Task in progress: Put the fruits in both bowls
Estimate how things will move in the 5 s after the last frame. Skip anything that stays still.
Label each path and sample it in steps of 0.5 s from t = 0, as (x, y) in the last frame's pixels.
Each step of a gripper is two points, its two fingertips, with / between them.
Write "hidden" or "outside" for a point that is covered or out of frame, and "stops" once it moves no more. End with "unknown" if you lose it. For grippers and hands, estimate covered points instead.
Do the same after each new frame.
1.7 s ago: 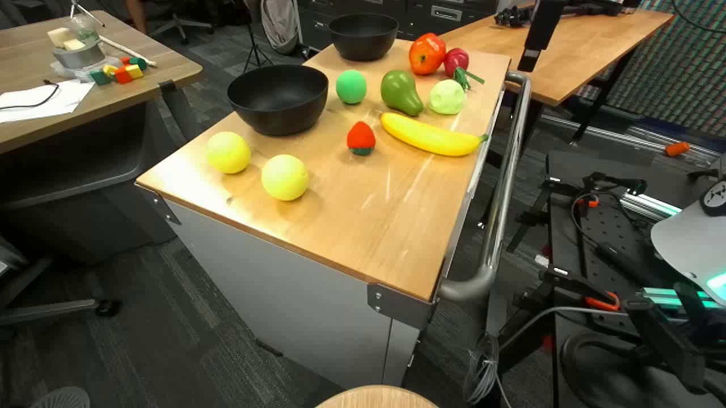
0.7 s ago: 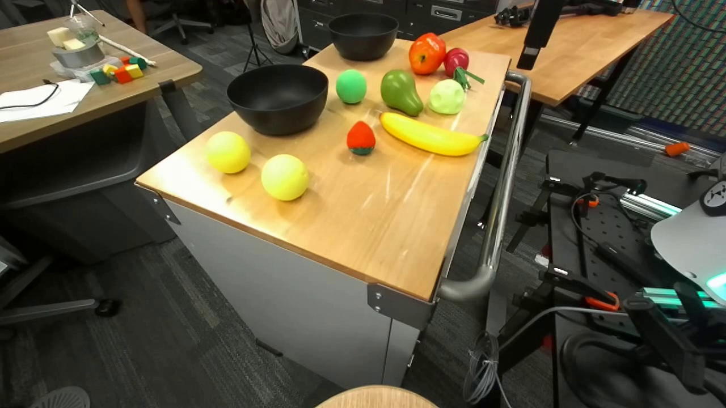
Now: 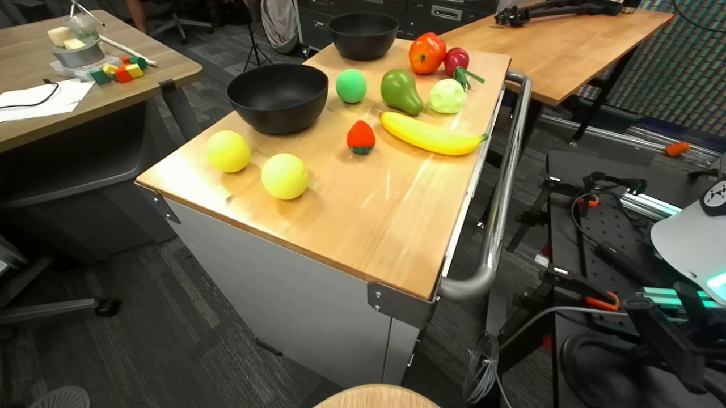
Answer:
yellow ball: (285, 177) (285, 177) (285, 177) (285, 177) (285, 177) (284, 177) (278, 180) (264, 178) (266, 143) (274, 108) (281, 74)
gripper: outside outside outside (416, 33)/(383, 64) (375, 90)/(337, 124) (327, 131)/(288, 164) (296, 185)/(268, 215) (276, 193)/(259, 211) (277, 134)/(264, 157) outside (297, 40)/(284, 51)

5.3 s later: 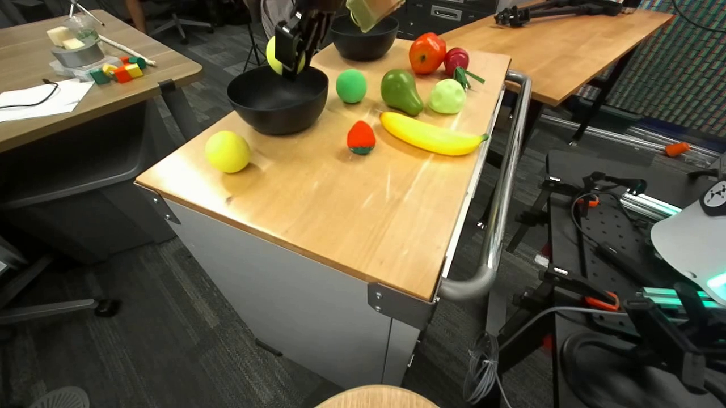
yellow ball: (285, 56) (292, 75) (299, 94) (302, 102) (302, 102) (302, 102) (302, 102) (302, 102) hidden (302, 102) (302, 102)
gripper: (300, 71)/(288, 81) (302, 67)/(282, 89) (255, 13)/(220, 39) (275, 64)/(237, 93) (318, 67)/(269, 90) (320, 71)/(267, 95) (292, 133)/(217, 143) (222, 166)/(142, 155) (218, 185)/(140, 191) (230, 154)/(158, 167) (247, 142)/(187, 153)

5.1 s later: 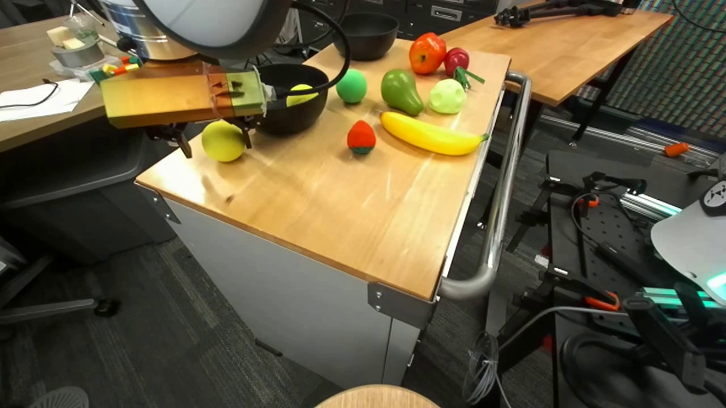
yellow ball: (223, 141) (210, 139) (177, 47) (255, 15) (292, 57) (290, 86) (277, 92) (286, 91) stops
gripper: (247, 144)/(191, 154) (236, 152)/(204, 158) (196, 73)/(156, 81) (271, 24)/(243, 29) (309, 74)/(287, 81) (307, 65)/(270, 79) (322, 22)/(262, 26) (406, 86)/(348, 94) (408, 118)/(354, 124) (387, 135)/(341, 138) (367, 135)/(341, 137)

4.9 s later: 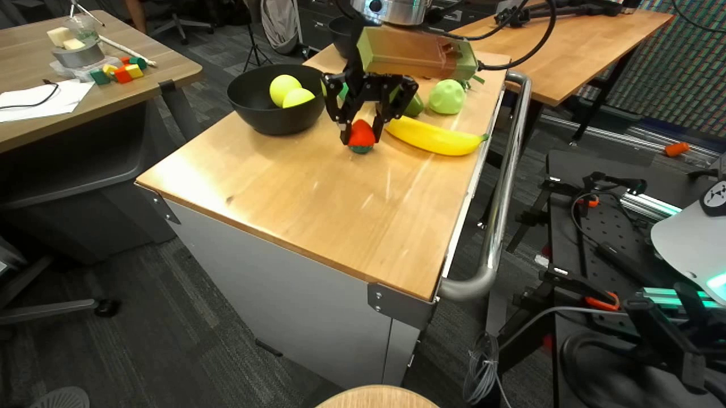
red strawberry: (361, 137) (320, 120) (279, 103) (262, 99) (261, 103) stops
gripper: (373, 141)/(346, 143) (324, 69)/(295, 74) (275, 60)/(248, 65) (283, 48)/(236, 59) outside outside outside outside/(357, 6) (444, 6)/(411, 23) (446, 51)/(415, 66) (437, 72)/(407, 86)

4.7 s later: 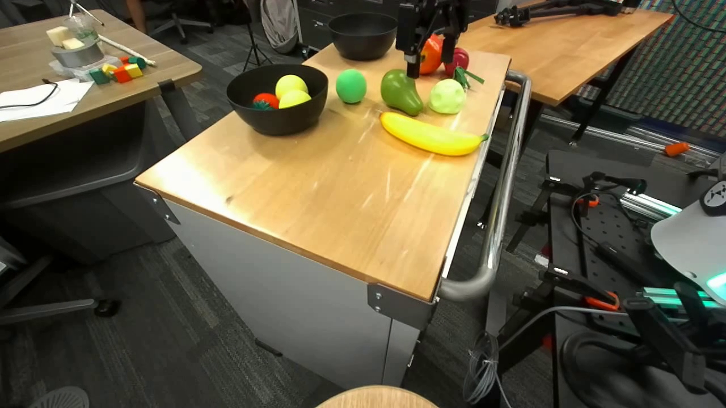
green pear: (400, 92) (398, 91) (396, 90) (387, 75) (361, 12) (360, 2) (362, 14) (362, 25) (371, 26) (369, 27) (364, 29)
green ball: (352, 86) (352, 86) (352, 86) (347, 85) (327, 81) (331, 74) (346, 74) stops
gripper: (445, 64)/(415, 79) (432, 73)/(402, 86) (422, 86)/(394, 99) (401, 86)/(379, 94) (374, 2)/(350, 9) outside (375, 6)/(348, 14) outside outside (370, 29)/(325, 32) (371, 53)/(329, 58)

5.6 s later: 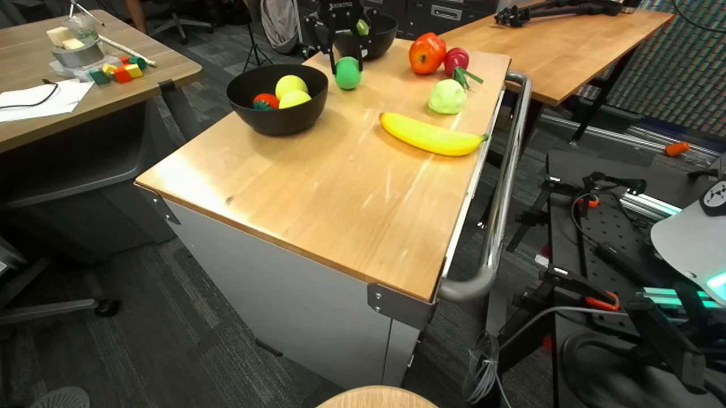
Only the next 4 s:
green ball: (348, 74) (346, 12) hidden (359, 12) (361, 34) (362, 40) stops
gripper: (361, 72)/(337, 75) outside/(341, 3) outside (374, 6)/(351, 11) outside (433, 8)/(383, 17) (457, 44)/(406, 45) (468, 64)/(420, 74) (471, 87)/(427, 99)

